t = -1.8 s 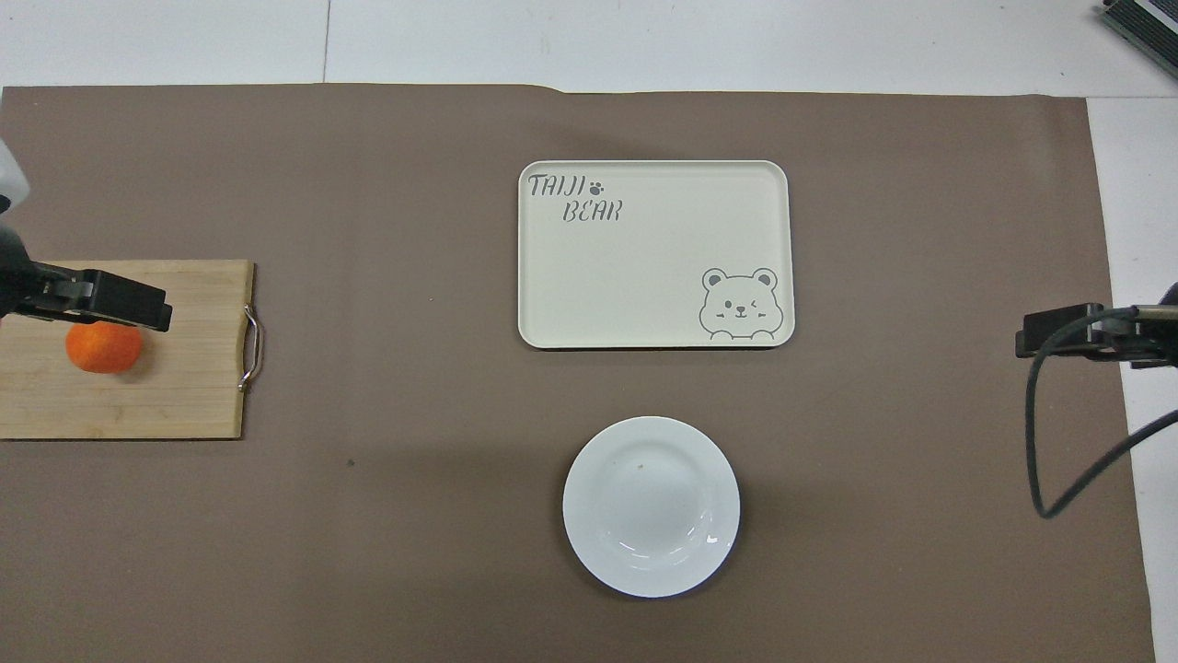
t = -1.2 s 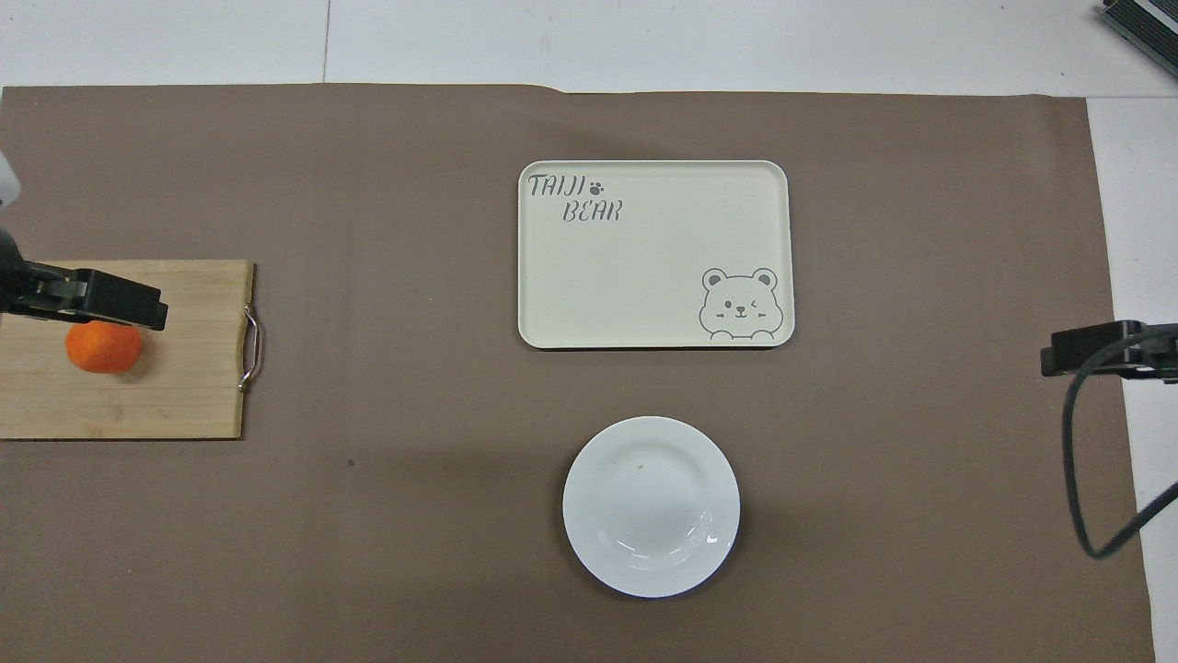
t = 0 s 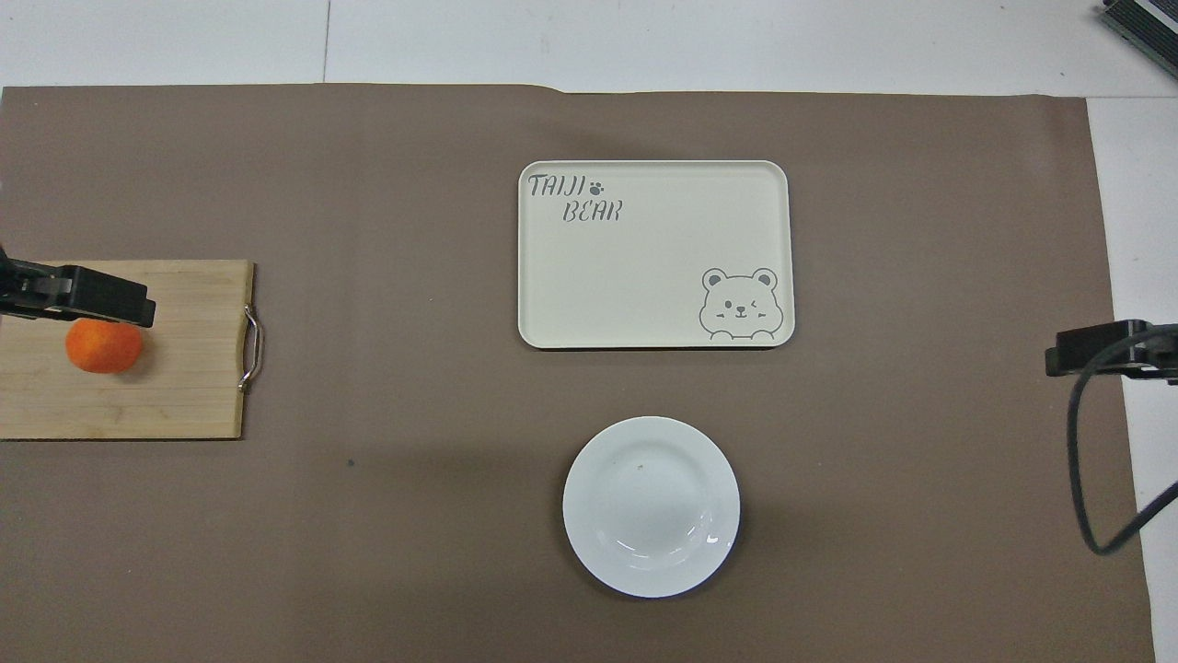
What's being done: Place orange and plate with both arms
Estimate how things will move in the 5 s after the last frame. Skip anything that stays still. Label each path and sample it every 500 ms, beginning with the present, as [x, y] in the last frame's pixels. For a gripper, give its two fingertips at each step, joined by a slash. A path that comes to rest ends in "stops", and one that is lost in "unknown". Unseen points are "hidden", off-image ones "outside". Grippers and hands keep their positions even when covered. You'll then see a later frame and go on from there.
orange: [105, 344] [105, 344] [105, 344] [105, 344] [105, 344] [103, 345] [96, 347] [129, 330] [270, 324] [457, 371] [597, 467]
robot's left gripper: [142, 312]/[34, 305] [132, 319]/[26, 310] [120, 319]/[17, 312] [102, 319]/[11, 310] [99, 324]/[21, 315] [125, 326]/[57, 318] [130, 337]/[67, 331] [139, 324]/[86, 318] [306, 312]/[253, 301] [494, 351]/[442, 339] [636, 465]/[583, 452]
robot's right gripper: [1170, 372]/[1057, 363] [1170, 373]/[1058, 363] [1168, 374]/[1056, 364] [1102, 361]/[1003, 352] [996, 373]/[914, 367] [880, 409]/[823, 413] [801, 466]/[759, 466] [772, 494]/[738, 488] [751, 503]/[717, 497] [743, 514]/[711, 508] [731, 514]/[711, 510]

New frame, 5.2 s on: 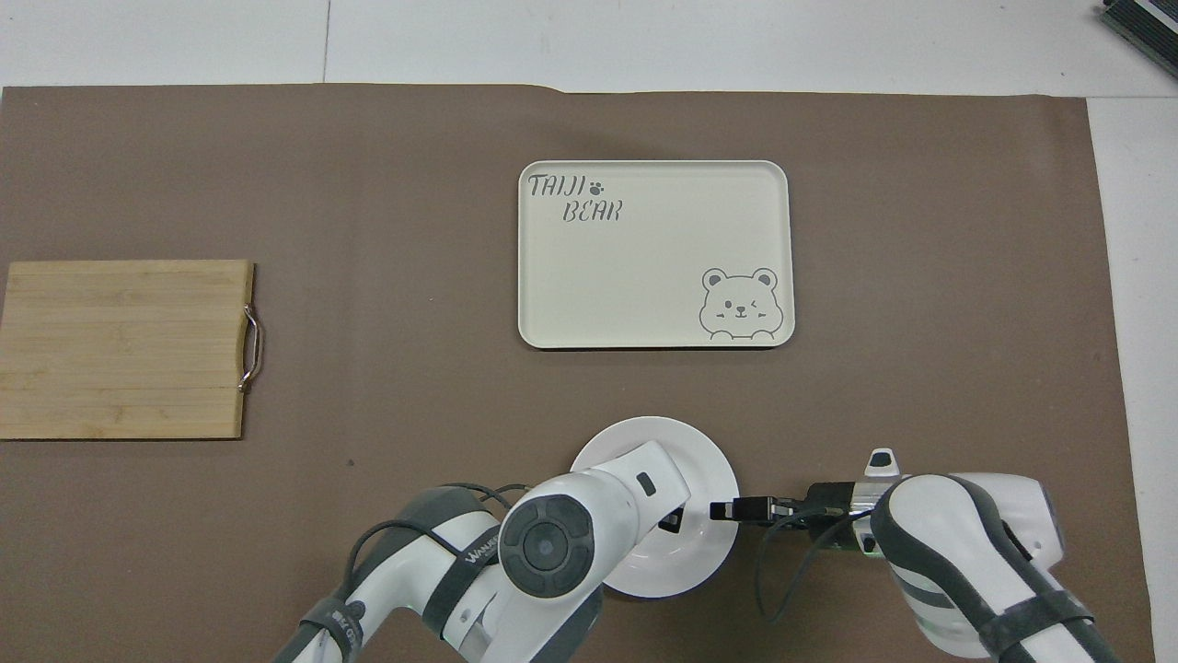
orange: [637, 503] [651, 515] [653, 514] [653, 514] [647, 507] [632, 468] [625, 393] [659, 272] [652, 214] [635, 243] [616, 255]
white plate: [652, 506] [652, 506] [652, 506] [649, 505] [642, 498] [633, 456] [625, 380] [648, 265] [650, 209] [639, 233] [644, 261]
robot's left gripper: [661, 498]/[608, 484] [683, 515]/[631, 501] [692, 498]/[625, 483] [601, 417]/[532, 413] [434, 373]/[365, 362] [264, 348]/[180, 337] [186, 290]/[82, 272] [184, 281]/[81, 264] [173, 295]/[70, 279] [171, 302]/[67, 288] [168, 306]/[64, 292]
robot's right gripper: [730, 514]/[711, 510] [730, 514]/[711, 510] [726, 513]/[713, 511] [721, 511]/[716, 510] [716, 501]/[714, 501] [710, 467]/[708, 467] [707, 395]/[705, 395] [728, 283]/[726, 282] [727, 227]/[726, 226] [709, 243]/[708, 242] [714, 268]/[713, 267]

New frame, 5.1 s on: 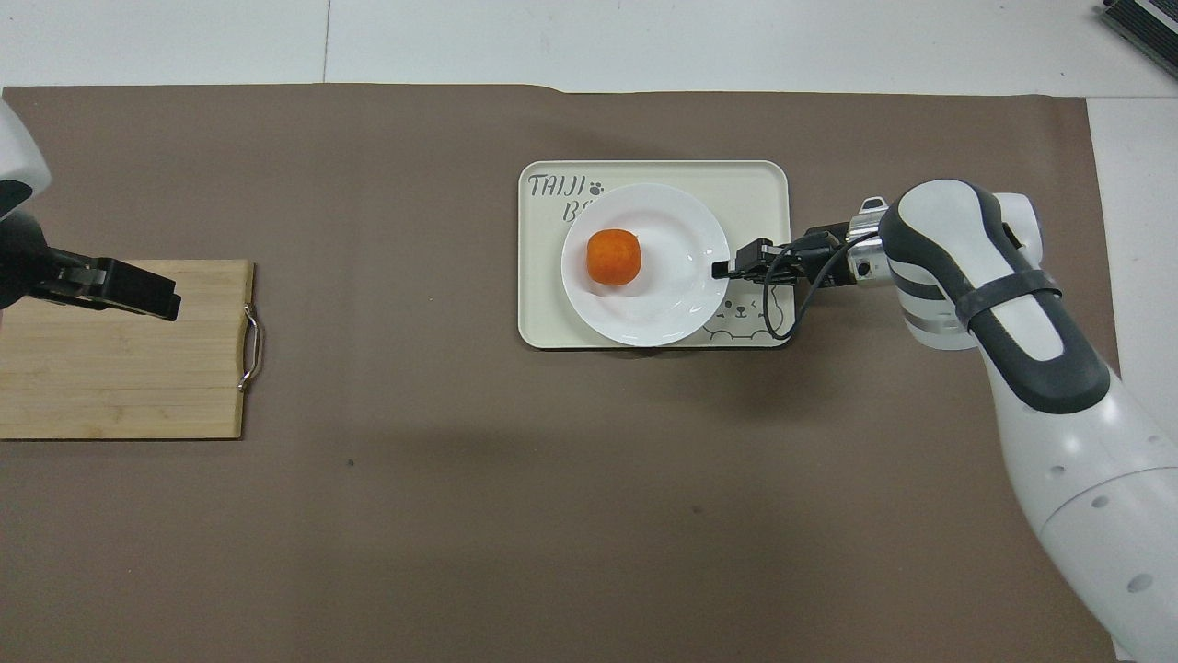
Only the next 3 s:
robot's right gripper: [716, 271]/[715, 270] [727, 279]/[718, 273] [801, 257]/[759, 243] [934, 227]/[864, 225] [1039, 233]/[952, 231] [1131, 306]/[1032, 294] [1173, 365]/[1067, 353]

